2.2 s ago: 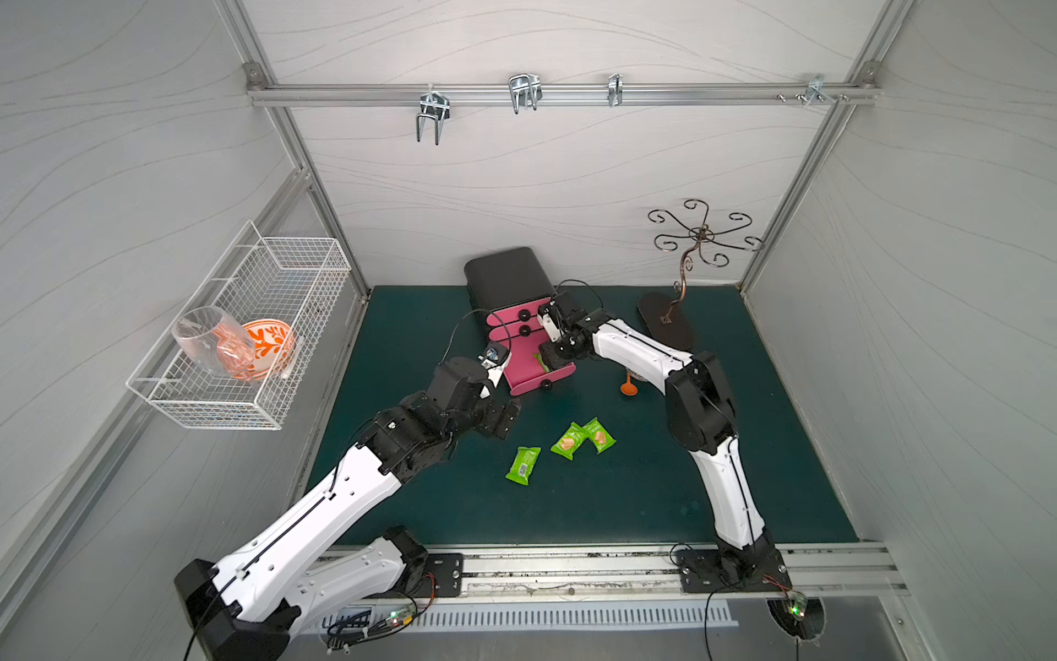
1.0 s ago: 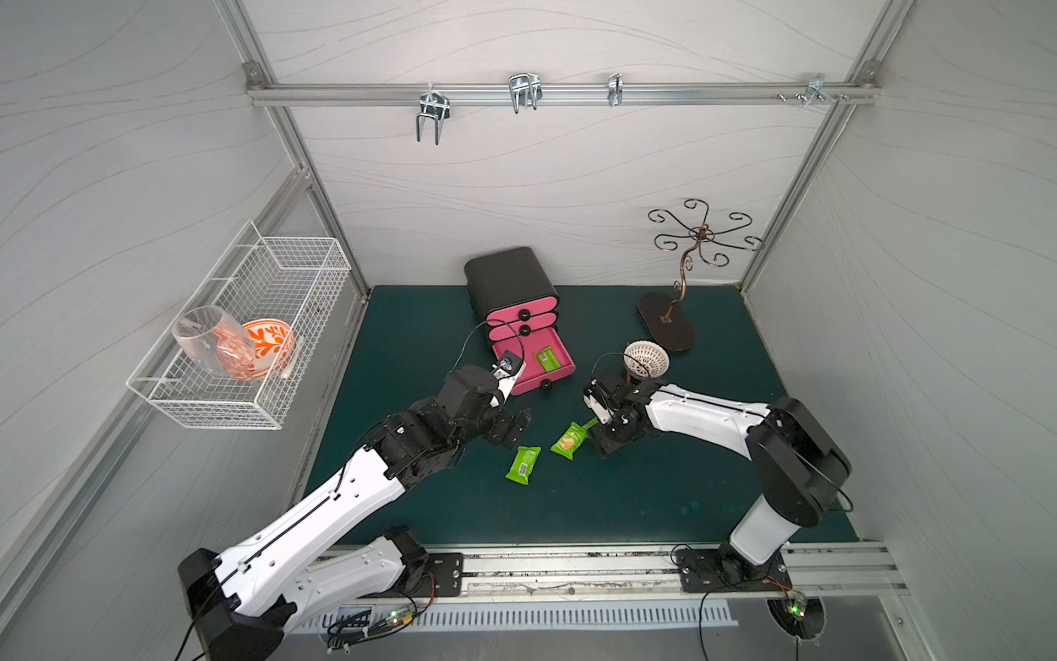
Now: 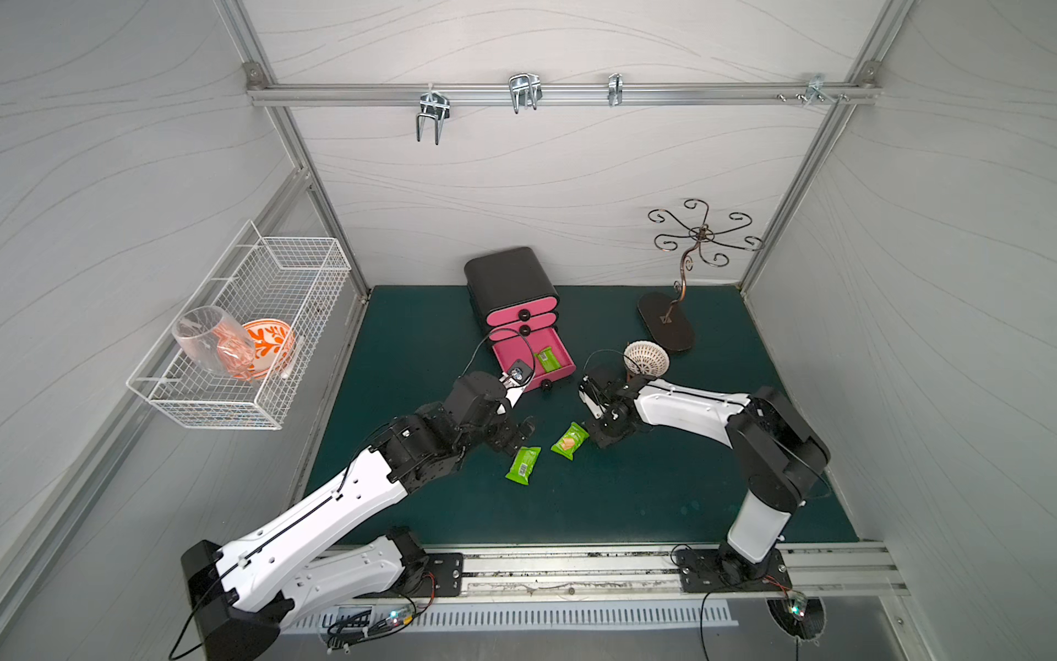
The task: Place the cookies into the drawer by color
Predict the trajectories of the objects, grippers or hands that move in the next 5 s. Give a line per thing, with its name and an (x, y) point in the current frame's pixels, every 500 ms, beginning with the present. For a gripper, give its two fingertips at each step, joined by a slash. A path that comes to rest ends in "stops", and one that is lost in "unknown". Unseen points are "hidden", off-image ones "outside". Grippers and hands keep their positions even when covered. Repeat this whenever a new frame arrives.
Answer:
green cookie packet: (570, 440) (570, 440) (570, 440) (570, 440) (570, 440) (571, 441) (571, 442) (575, 441) (584, 438) (555, 372) (527, 362)
left gripper: (515, 453)/(533, 428) (509, 451)/(527, 426) (503, 450)/(521, 424) (500, 449)/(519, 423) (501, 451)/(519, 424) (503, 453)/(520, 427) (504, 456)/(521, 430) (506, 457)/(523, 431) (509, 455)/(527, 429) (508, 451)/(526, 424) (496, 447)/(512, 421)
right gripper: (588, 435)/(603, 443) (565, 404)/(579, 407) (541, 373)/(555, 371) (531, 366)/(544, 363) (534, 382)/(548, 378) (543, 408)/(560, 403) (551, 434)/(571, 428) (561, 447)/(582, 441) (573, 440)/(592, 436) (551, 376)/(565, 373) (521, 363)/(536, 362)

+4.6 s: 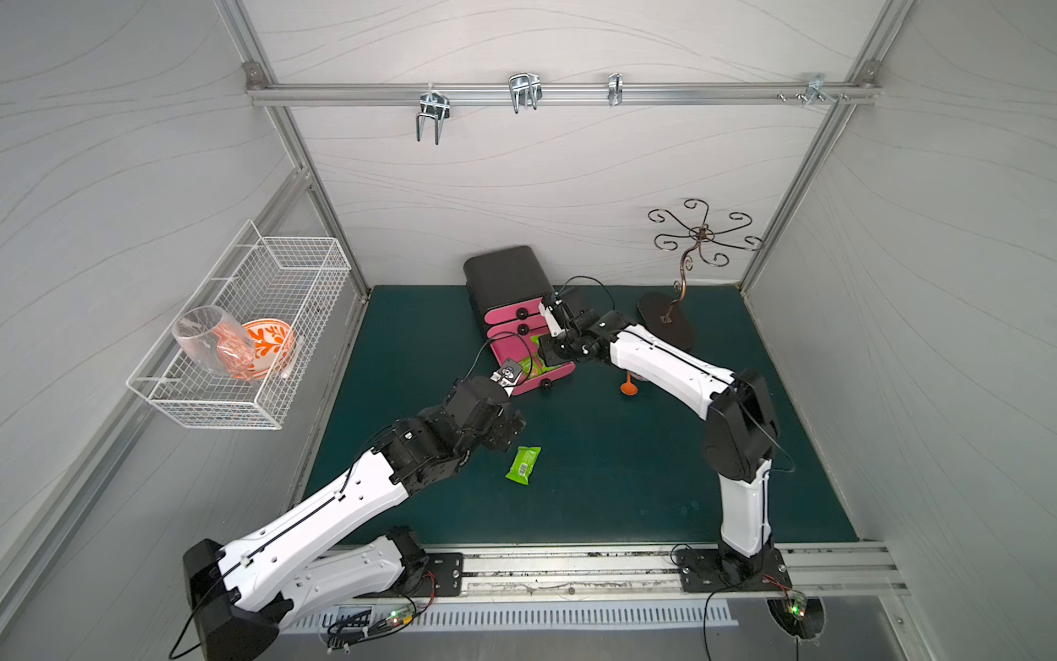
green cookie packet: (543, 350) (523, 365) (516, 370) (515, 370) (515, 370) (515, 370) hidden hidden (515, 370) (515, 370) hidden
left gripper: (507, 449)/(525, 423) (493, 447)/(509, 420) (491, 446)/(505, 420) (509, 466)/(527, 443) (519, 479)/(538, 461) (517, 476)/(538, 463) (530, 428)/(548, 413) (540, 384)/(556, 370) (541, 362)/(558, 357) (539, 363)/(555, 356) (533, 375)/(546, 359)
right gripper: (542, 355)/(555, 352) (516, 365)/(531, 364) (509, 368)/(526, 368) (537, 347)/(548, 359) (568, 365)/(578, 378) (568, 359)/(578, 373) (588, 355)/(599, 372) (608, 355)/(619, 374) (622, 366)/(632, 389) (620, 370)/(630, 393) (592, 376)/(602, 394)

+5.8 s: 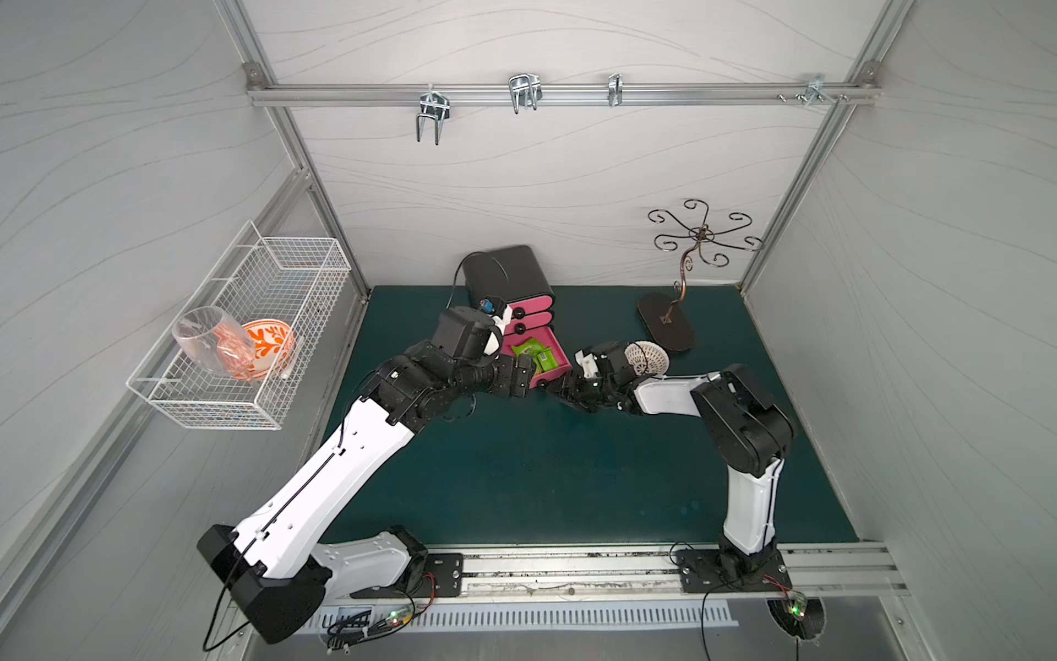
green cookie packet: (547, 359) (545, 359) (544, 356) (540, 348) (536, 341) (535, 340) hidden hidden hidden hidden hidden
green cookie packet: (532, 367) (530, 365) (528, 363) (524, 353) (521, 345) (520, 344) hidden hidden hidden hidden hidden
pink drawer: (532, 362) (530, 361) (529, 358) (525, 352) (522, 346) (522, 345) (519, 339) stops
left gripper: (524, 395)/(532, 364) (515, 395)/(525, 362) (510, 407)/(521, 375) (507, 416)/(520, 384) (507, 414)/(520, 382) (506, 413)/(520, 382) (504, 413)/(519, 382) (502, 416)/(516, 386) (489, 414)/(500, 387) (471, 408)/(478, 384) (453, 401)/(456, 381)
right gripper: (547, 387)/(557, 395) (541, 383)/(551, 392) (539, 380)/(549, 389) (533, 371)/(543, 381) (537, 363)/(547, 374) (548, 359)/(556, 371) (539, 350)/(548, 361) (538, 347)/(547, 360) (567, 356)/(575, 370) (610, 368)/(617, 383) (653, 380)/(659, 396)

